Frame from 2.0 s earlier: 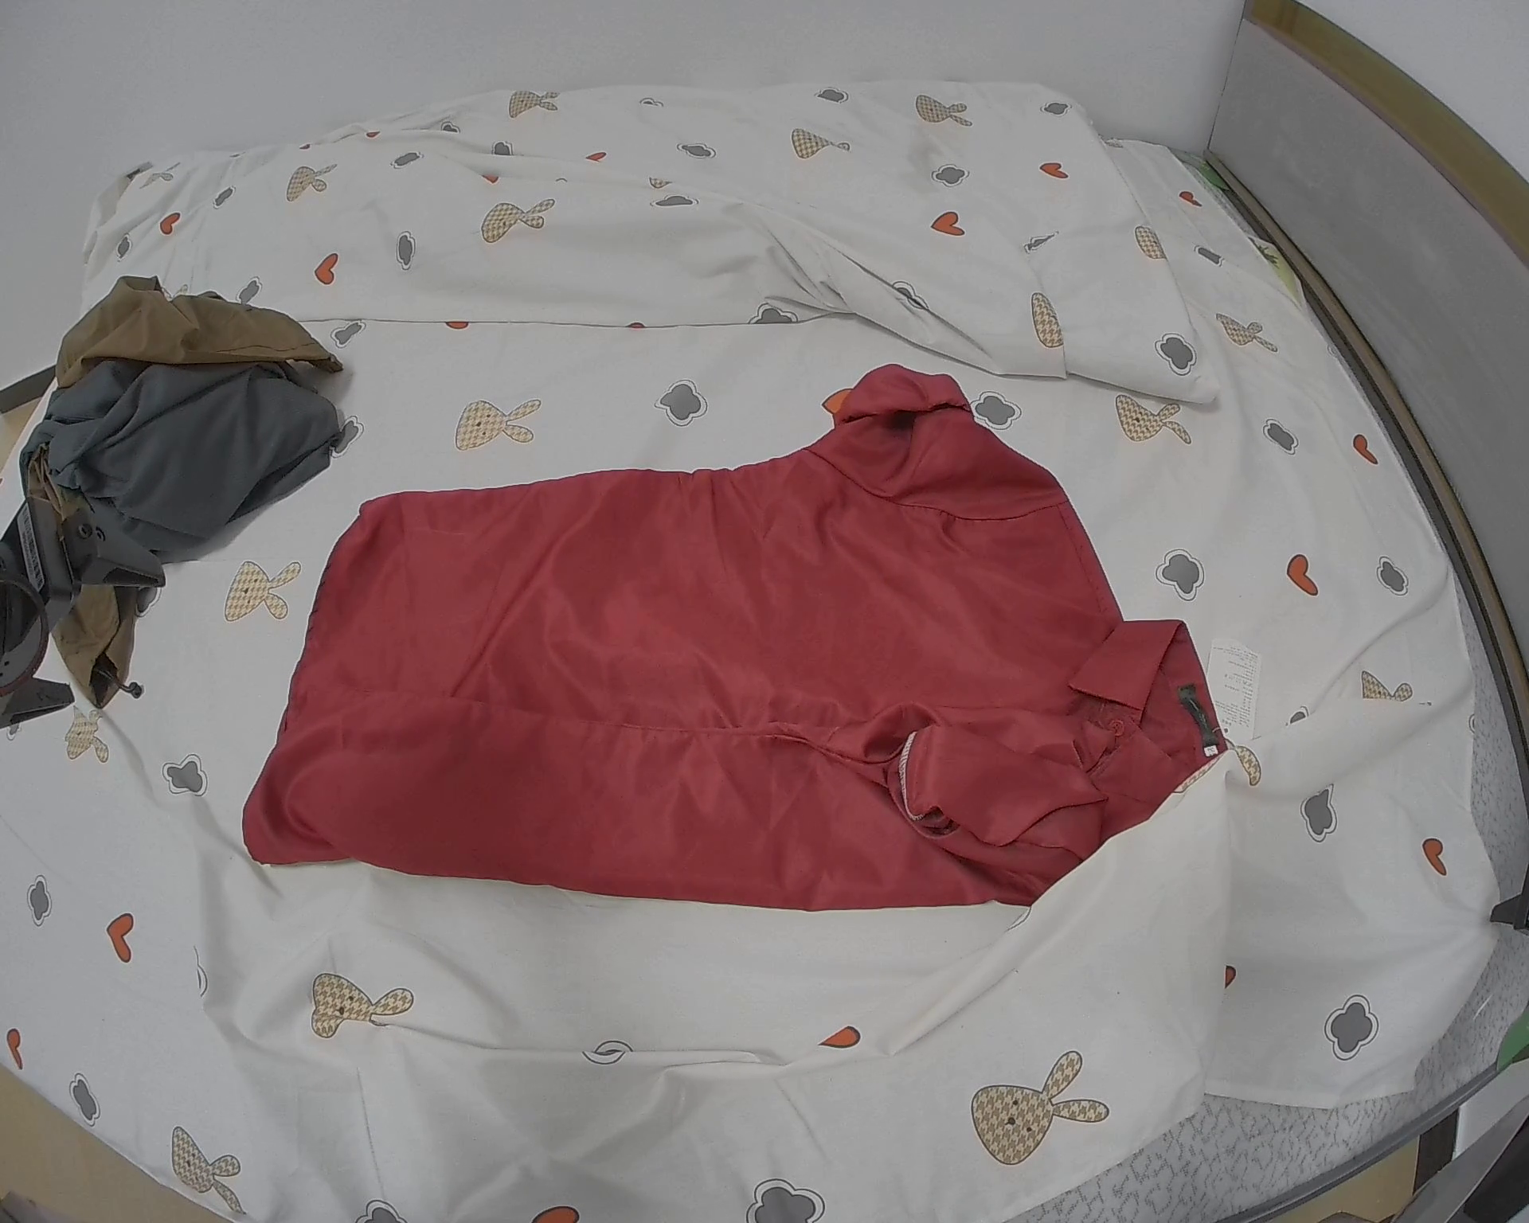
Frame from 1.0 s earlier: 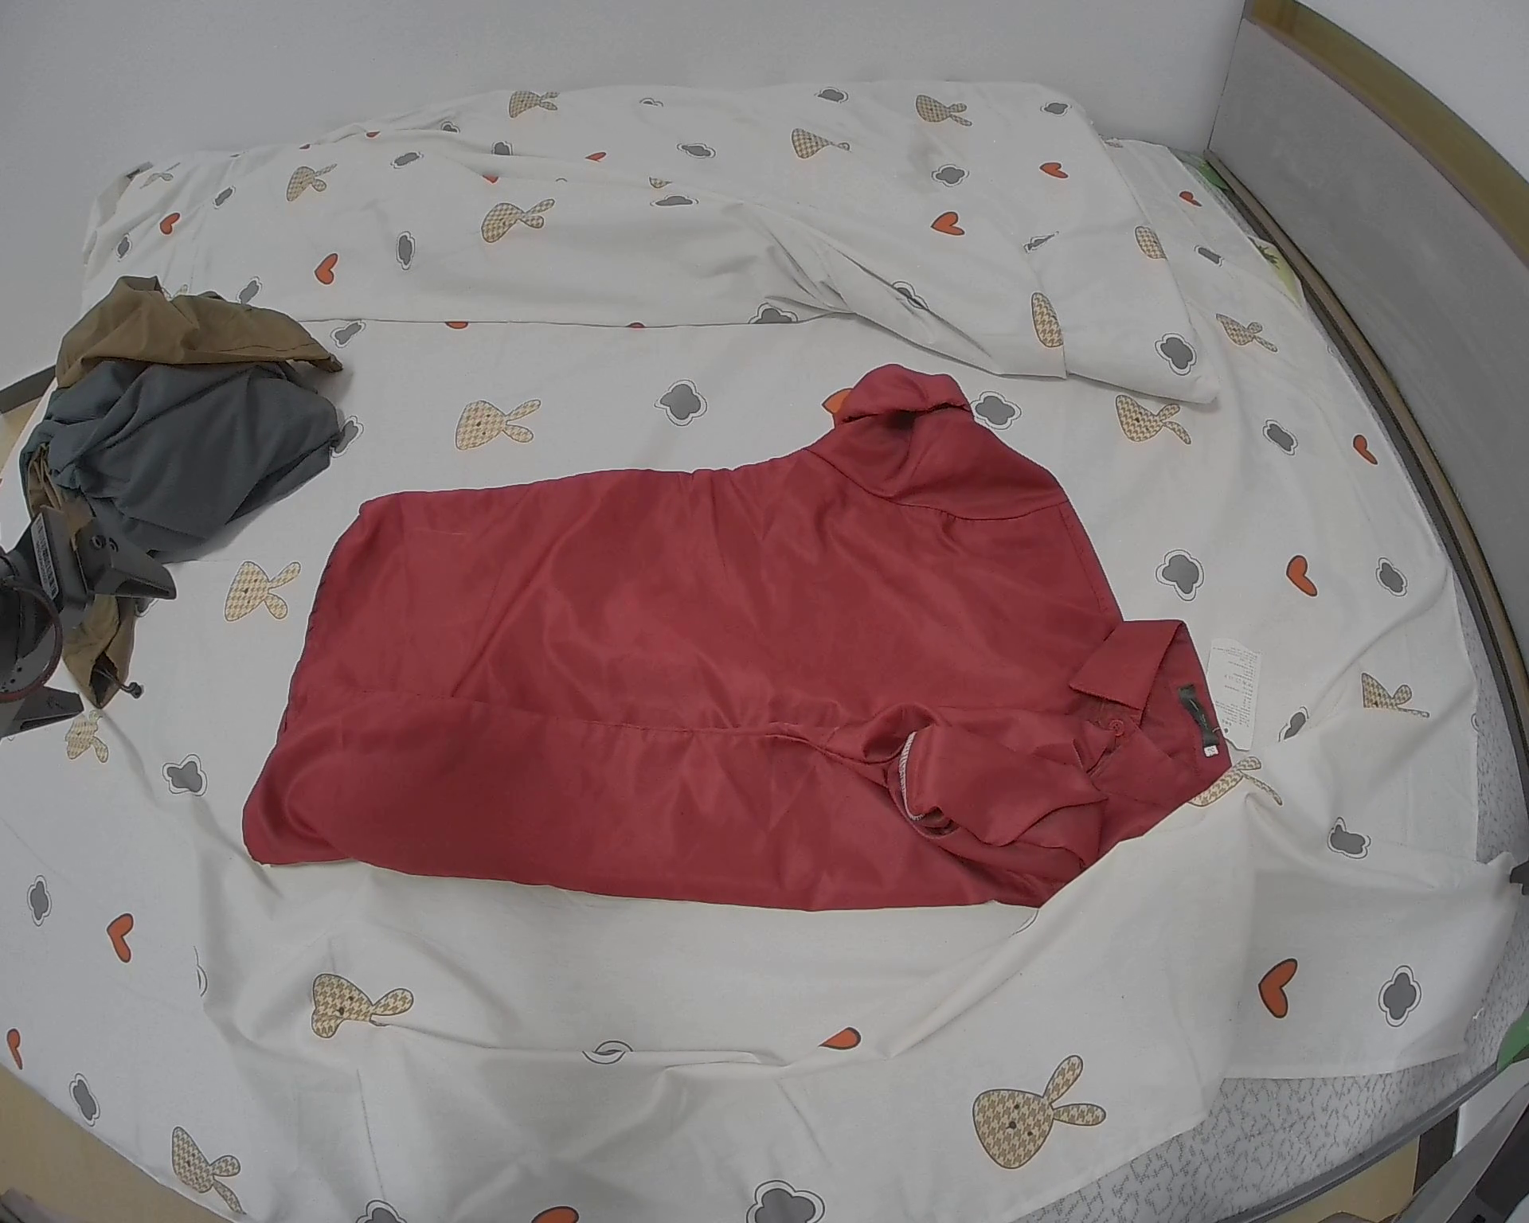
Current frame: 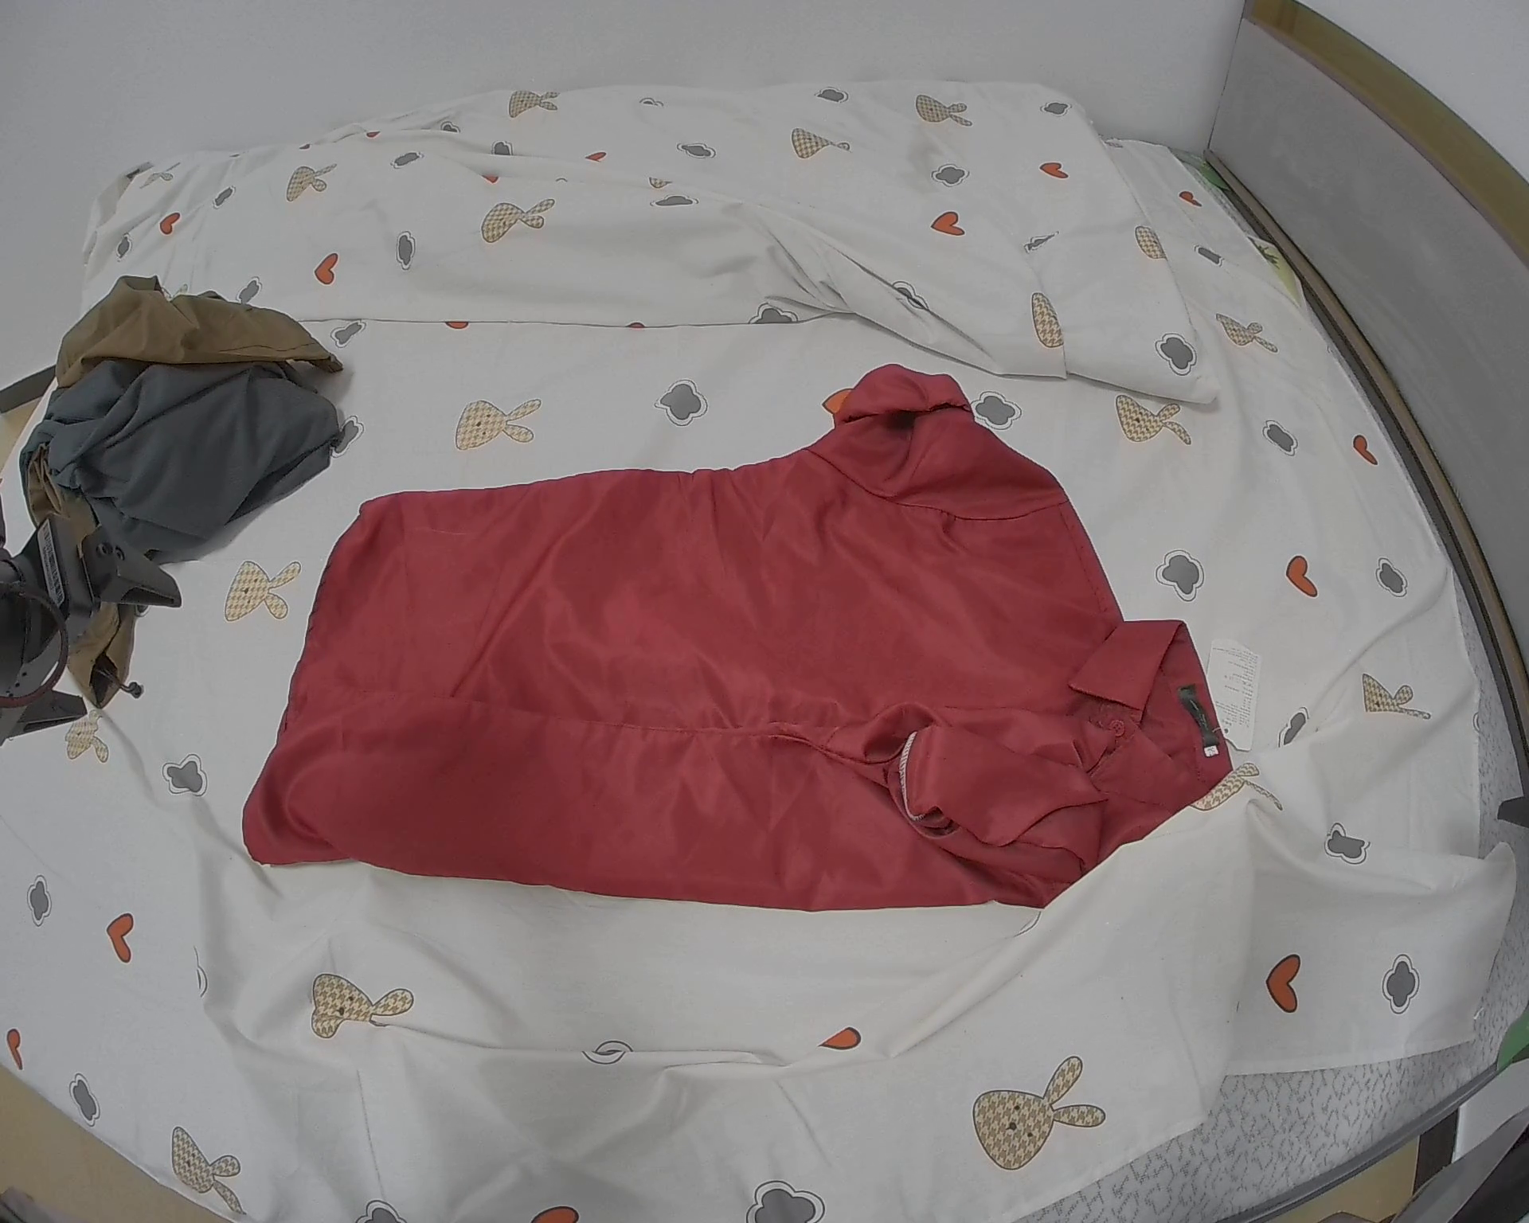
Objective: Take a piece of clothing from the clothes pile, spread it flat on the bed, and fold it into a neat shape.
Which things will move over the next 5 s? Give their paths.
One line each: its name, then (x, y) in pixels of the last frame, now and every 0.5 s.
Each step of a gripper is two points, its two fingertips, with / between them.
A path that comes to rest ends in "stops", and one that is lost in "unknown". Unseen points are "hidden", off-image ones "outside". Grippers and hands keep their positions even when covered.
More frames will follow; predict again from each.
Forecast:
robot's left gripper: (92, 696)/(181, 593) (91, 698)/(181, 597) (96, 701)/(186, 603) (101, 706)/(192, 610) (102, 710)/(193, 614) (104, 715)/(195, 620) (106, 714)/(197, 620) (153, 657)/(249, 574) (240, 579)/(344, 525) (302, 510)/(401, 562) (340, 507)/(434, 573)
robot's right gripper: (1504, 806)/outside (1449, 742)/(1485, 785) (1141, 668)/(1195, 704) (1031, 811)/(1117, 858) (1143, 934)/(1225, 968) (1151, 1000)/(1234, 1024) (1300, 760)/(1344, 816) (1162, 499)/(1238, 567) (1021, 488)/(1122, 525) (995, 508)/(1106, 538) (1037, 524)/(1147, 563)

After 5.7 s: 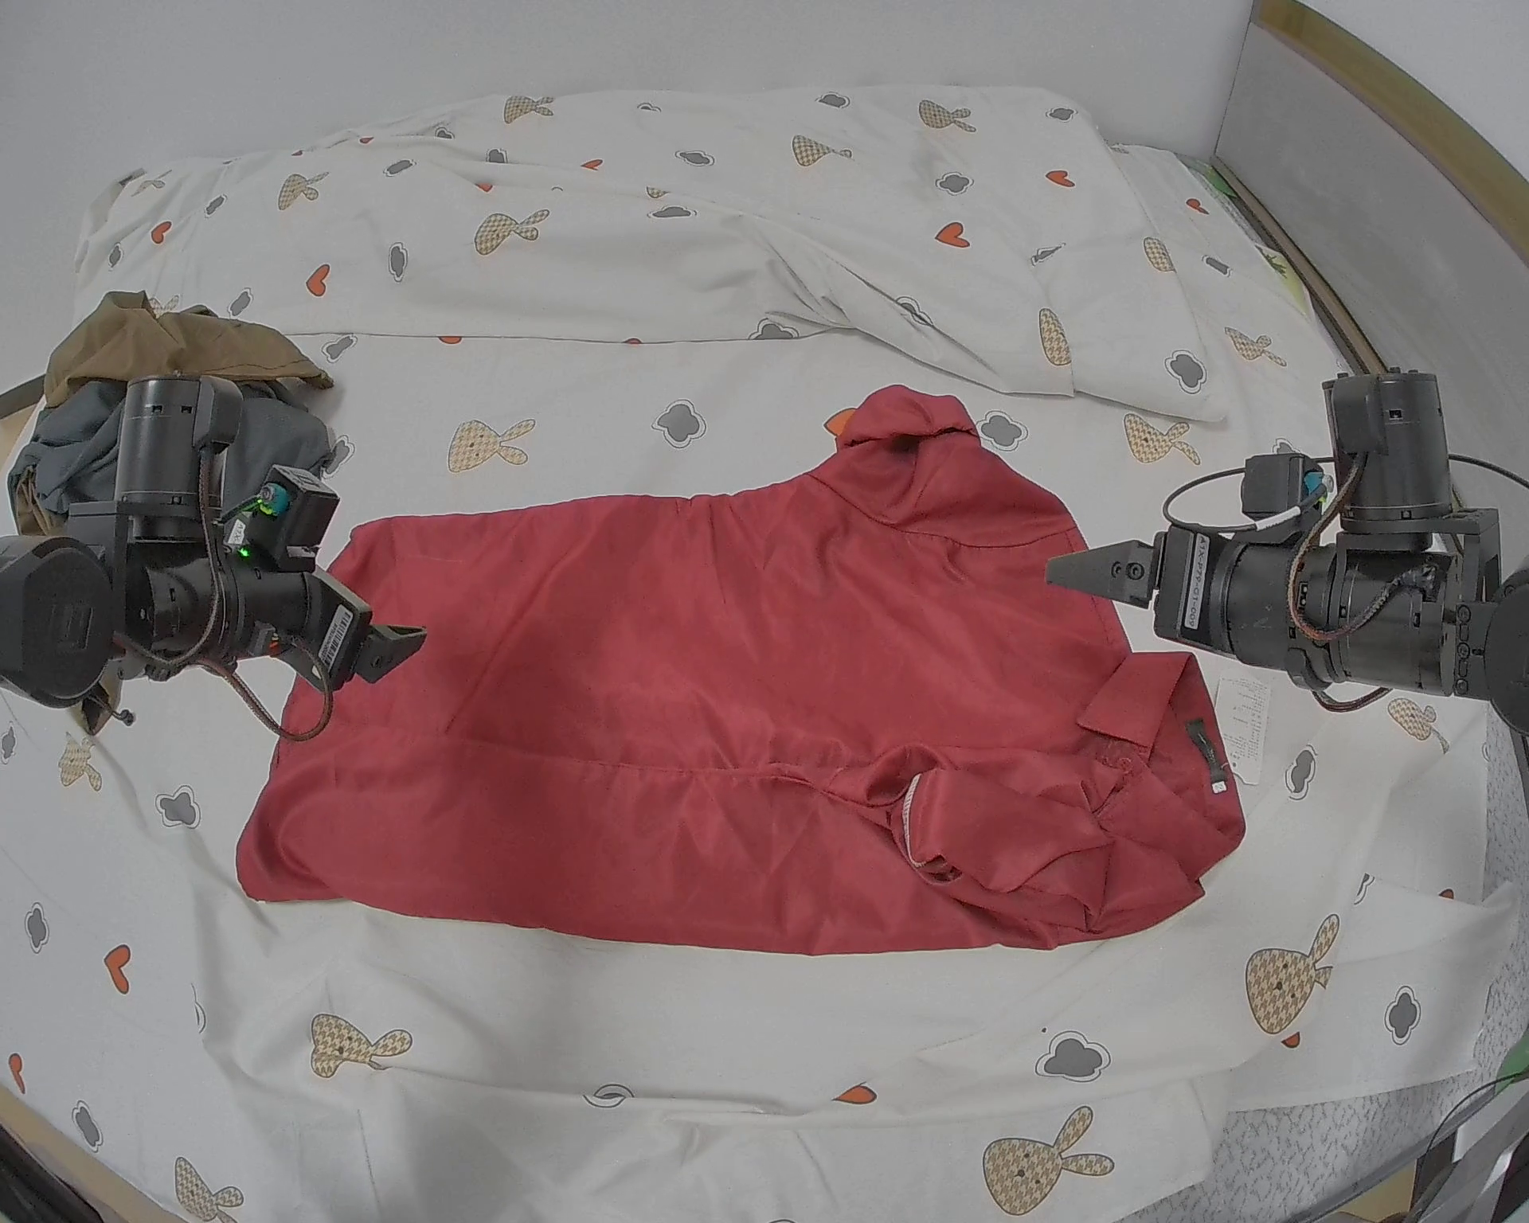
robot's left gripper: (326, 552)/(426, 629) (338, 547)/(436, 623) (378, 517)/(468, 584) (421, 553)/(469, 588) (435, 564)/(442, 569) (430, 547)/(436, 551) (407, 545)/(412, 549) (364, 556)/(369, 560) (324, 526)/(418, 596) (320, 510)/(416, 576) (346, 511)/(435, 570)
robot's right gripper: (1053, 553)/(1162, 592) (1052, 557)/(1161, 596) (1053, 569)/(1161, 606) (1055, 582)/(1164, 618) (1054, 583)/(1163, 618) (1004, 553)/(1115, 588) (957, 582)/(1070, 611) (1009, 541)/(1122, 578) (1023, 540)/(1134, 578) stops

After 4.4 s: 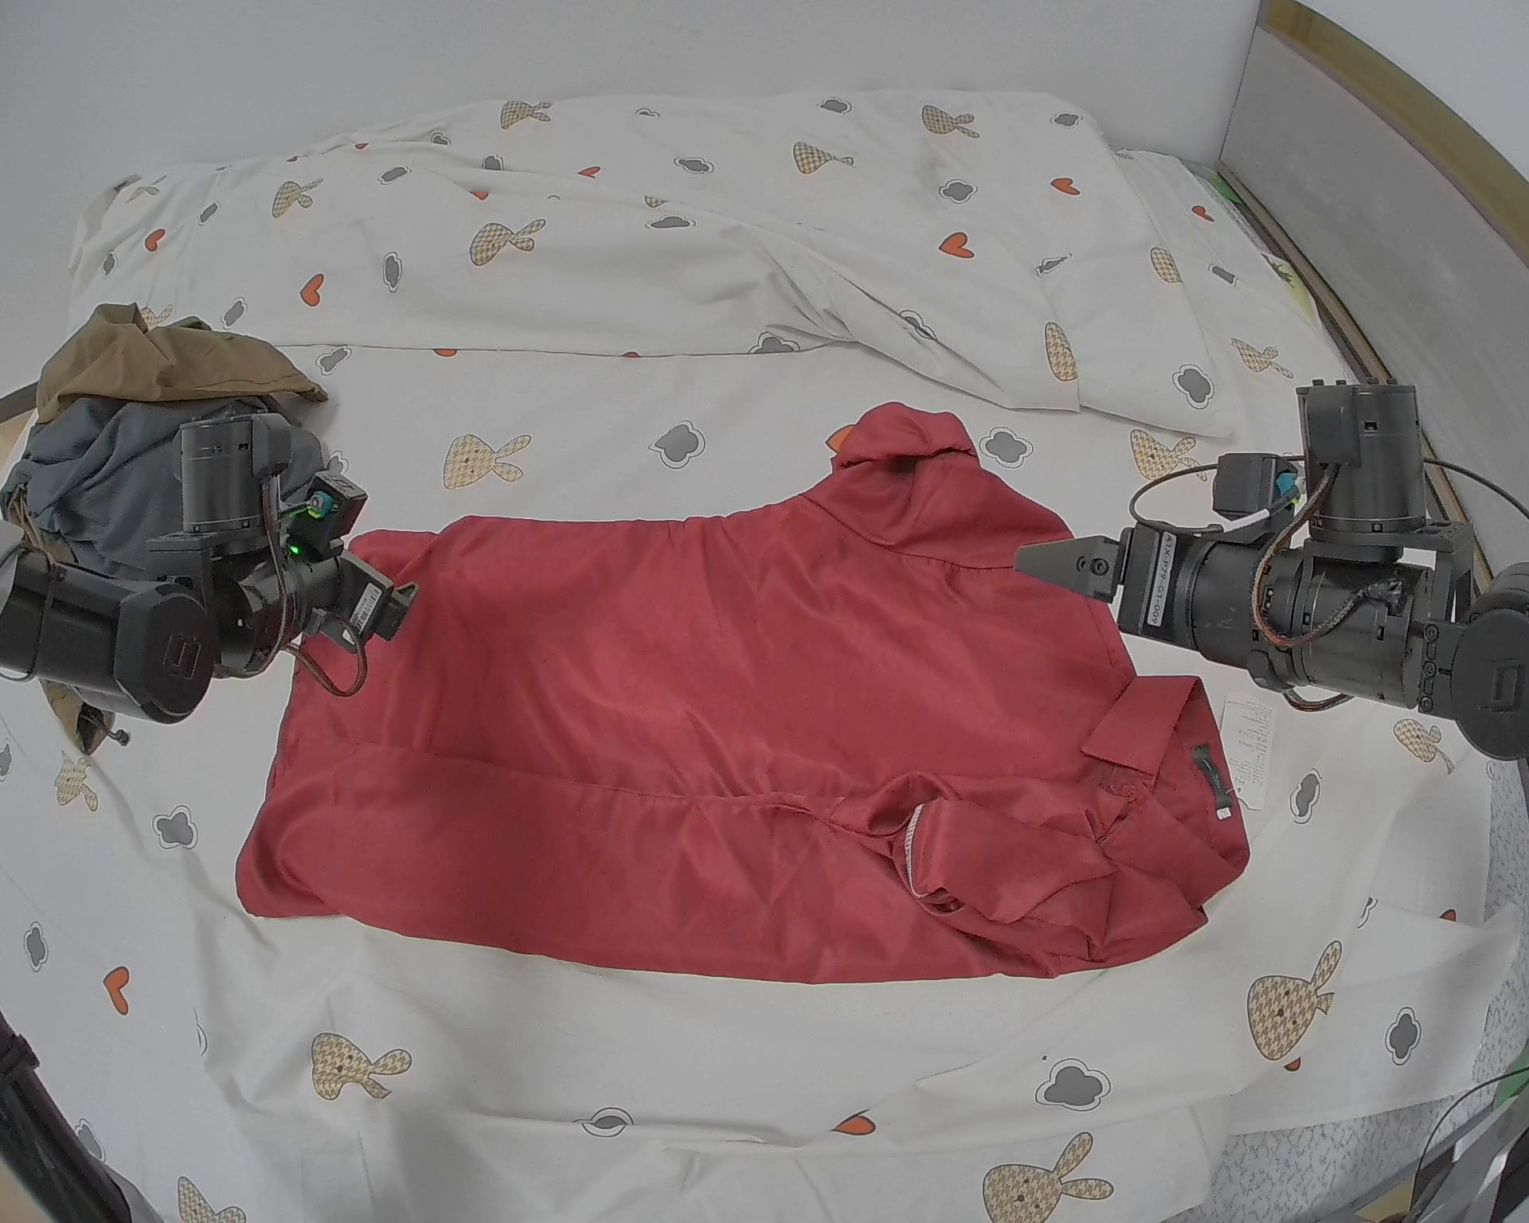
robot's left gripper: (319, 517)/(415, 585) (341, 506)/(430, 566) (365, 513)/(450, 570) (372, 529)/(455, 584) (379, 537)/(459, 592) (365, 540)/(436, 590) (367, 516)/(369, 517) (357, 515)/(367, 521) (335, 493)/(423, 543) (394, 534)/(432, 556) (388, 538)/(392, 540)
robot's right gripper: (1023, 541)/(1134, 579) (1022, 547)/(1133, 585) (1022, 555)/(1133, 591) (1022, 565)/(1134, 599) stops

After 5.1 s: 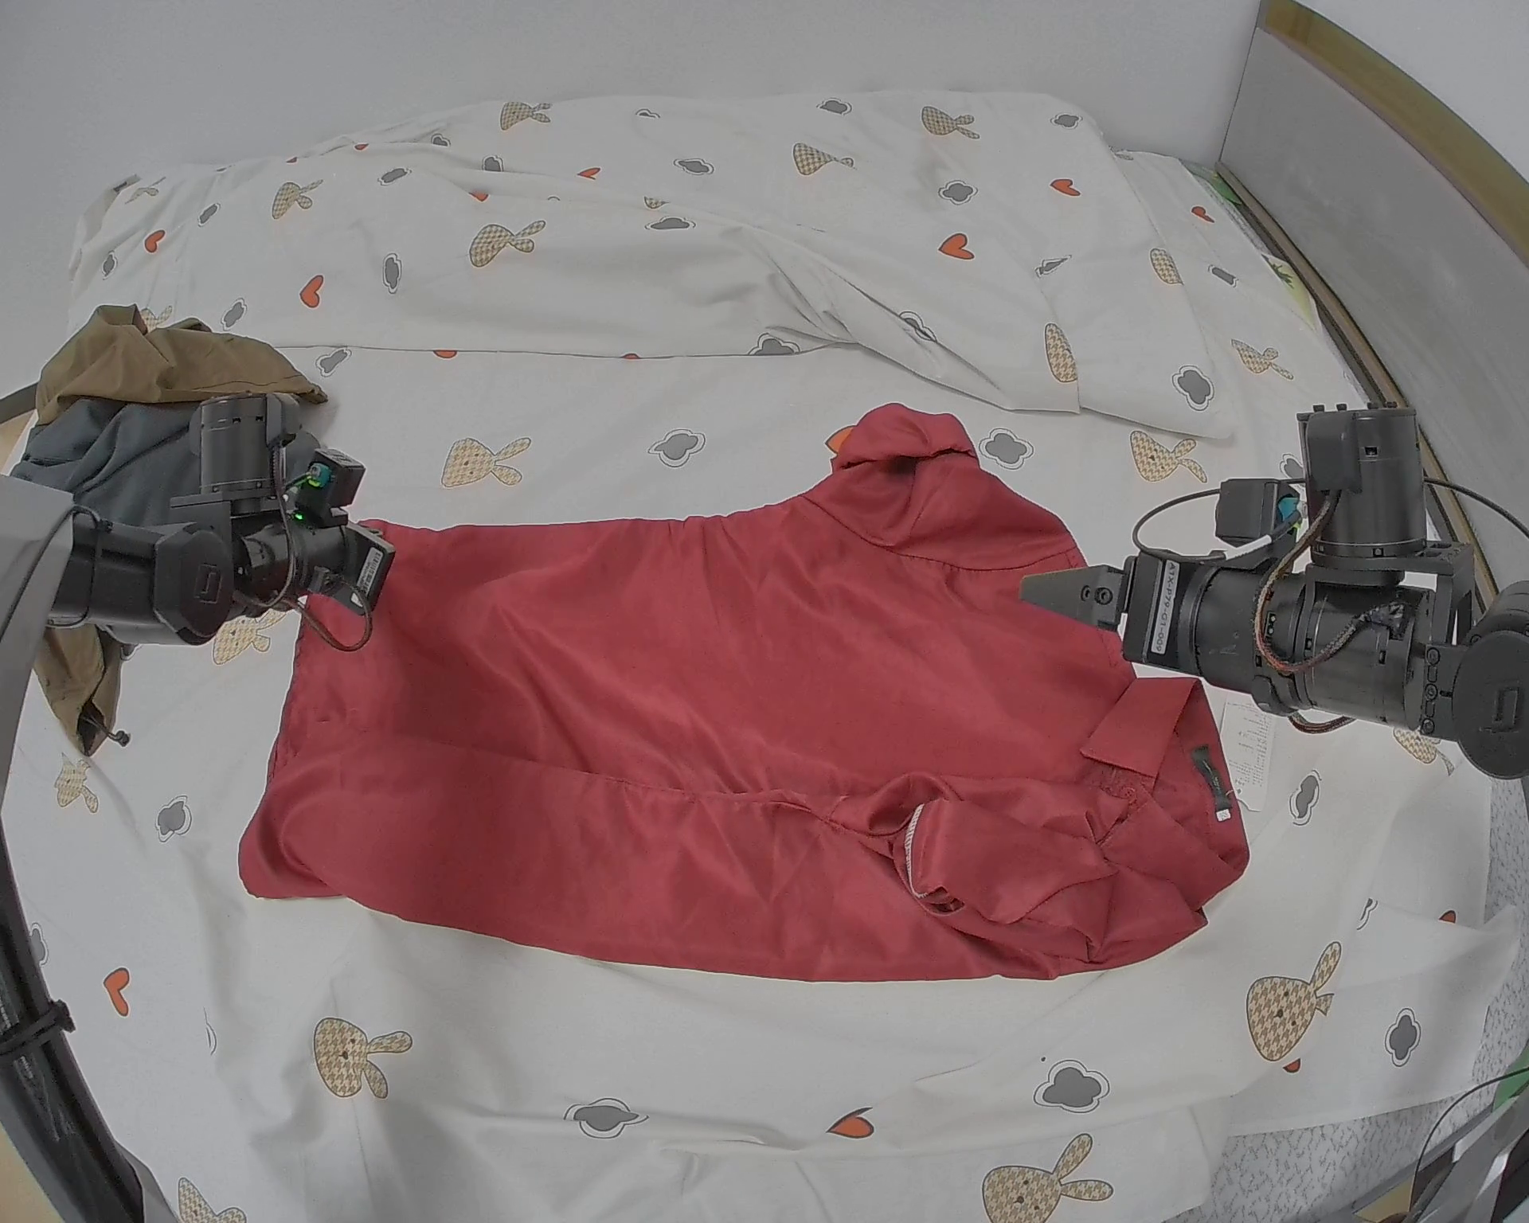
robot's left gripper: (380, 535)/(384, 537) (340, 524)/(356, 532) (321, 495)/(407, 537) (360, 527)/(440, 561) (381, 531)/(386, 533) (374, 534)/(379, 536) (359, 552)/(365, 554) (360, 565)/(365, 568) stops
robot's right gripper: (1027, 570)/(1139, 604) (1019, 565)/(1131, 599) (1019, 572)/(1130, 606) (1018, 583)/(1130, 616) (1018, 590)/(1130, 621) (1013, 580)/(1125, 612) (951, 494)/(1059, 533) (949, 501)/(1058, 519) (947, 501)/(1058, 498) (943, 459)/(1056, 453) (979, 471)/(1003, 470)

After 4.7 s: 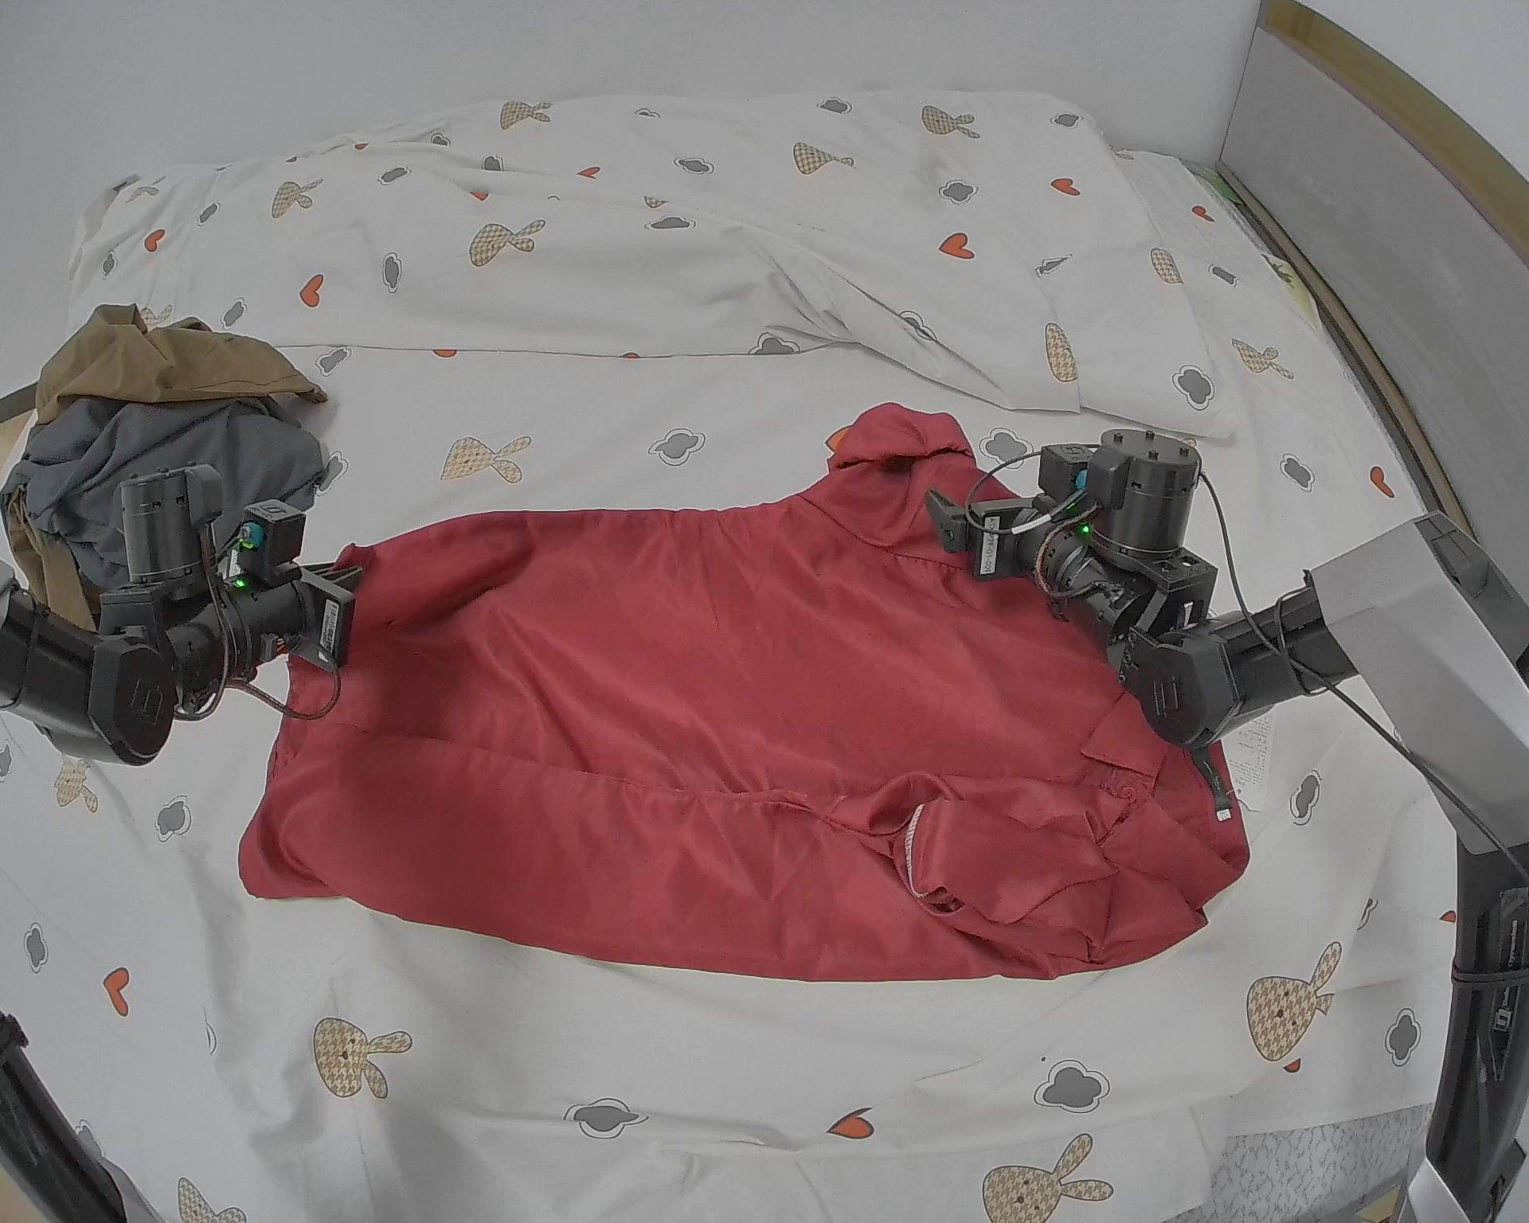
red short-sleeved shirt: (743, 726) (751, 726) (753, 726) (754, 754) (753, 779) (749, 794) stops
robot's left gripper: (356, 570)/(361, 573) (358, 584)/(364, 586) (334, 578)/(340, 581) (299, 583)/(305, 586) (295, 666)/(301, 669) (300, 681)/(306, 683) (257, 691)/(355, 732) (236, 606)/(335, 634) (345, 662)/(443, 674) (349, 786)/(444, 803) (253, 725)/(342, 725)
robot's right gripper: (934, 479)/(1045, 471) (998, 473)/(1006, 473) (1019, 468)/(1027, 469) (1066, 503)/(1074, 504) (1079, 616)/(1087, 617) (1072, 668)/(1080, 669) (1043, 722)/(1138, 719) (1064, 649)/(1183, 656) (1059, 618)/(1177, 636) (1056, 621)/(1172, 644) (1058, 629)/(1174, 651)

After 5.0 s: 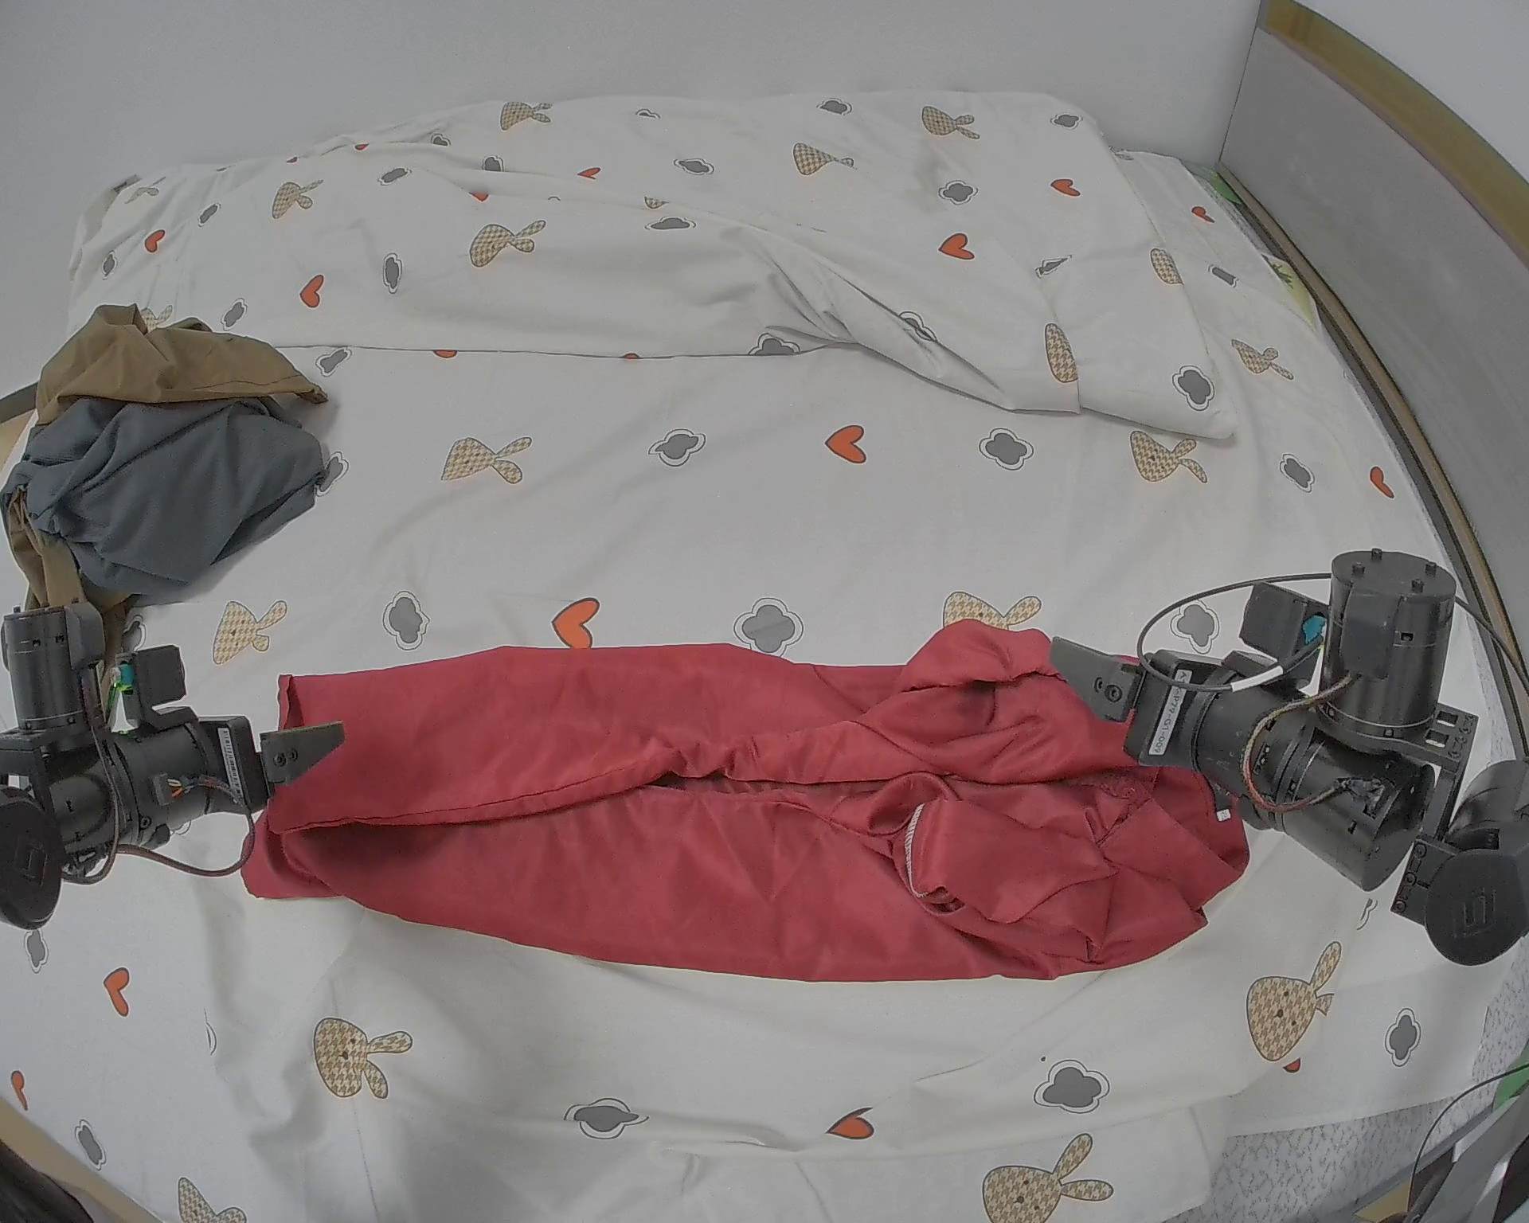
robot's left gripper: (253, 725)/(342, 725) (276, 732)/(358, 727) (305, 714)/(357, 709) (298, 635)/(302, 634) (262, 594)/(266, 593) (290, 637)/(296, 637) (212, 608)/(302, 595) (168, 582)/(263, 564) stops
robot's right gripper: (1058, 629)/(1174, 651) (1058, 632)/(1174, 654) (1059, 631)/(1174, 653) (1062, 628)/(1178, 651) (1065, 629)/(1180, 652) (1062, 632)/(1177, 655) (1036, 644)/(1150, 668) (946, 646)/(1061, 679) (1002, 646)/(1016, 654) (1052, 709)/(1059, 713) (1092, 804)/(1099, 807)

